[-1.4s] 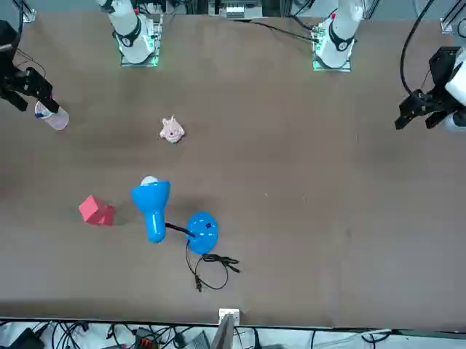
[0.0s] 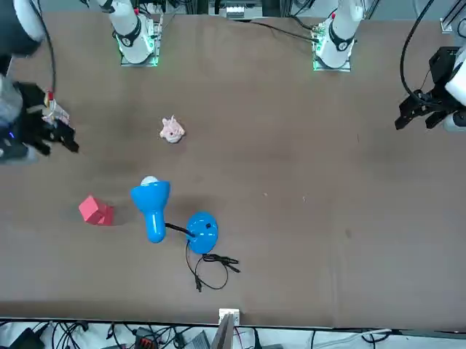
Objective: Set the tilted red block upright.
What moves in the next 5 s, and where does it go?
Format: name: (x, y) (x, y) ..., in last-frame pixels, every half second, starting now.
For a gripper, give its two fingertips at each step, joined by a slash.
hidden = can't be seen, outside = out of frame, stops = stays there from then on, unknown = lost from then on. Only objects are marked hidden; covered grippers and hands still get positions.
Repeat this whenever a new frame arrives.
left gripper: (77, 151)/(48, 153) (84, 166)/(59, 168) (90, 181)/(70, 183) (94, 190)/(77, 193) (95, 192)/(80, 197) (95, 195)/(82, 202) (96, 198)/(83, 206) (98, 200)/(84, 208) (99, 201)/(85, 210) stops

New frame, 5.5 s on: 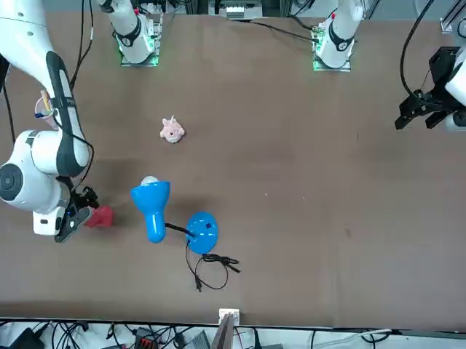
left gripper: (98, 206)/(86, 215) (99, 207)/(82, 217) (101, 209)/(89, 209) (100, 210)/(91, 207) stops

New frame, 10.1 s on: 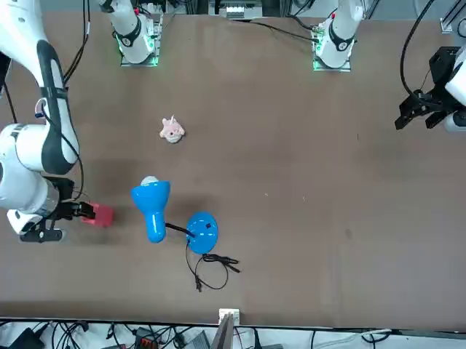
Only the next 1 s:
left gripper: (95, 216)/(87, 210) (90, 210)/(82, 204) (84, 186)/(74, 180)

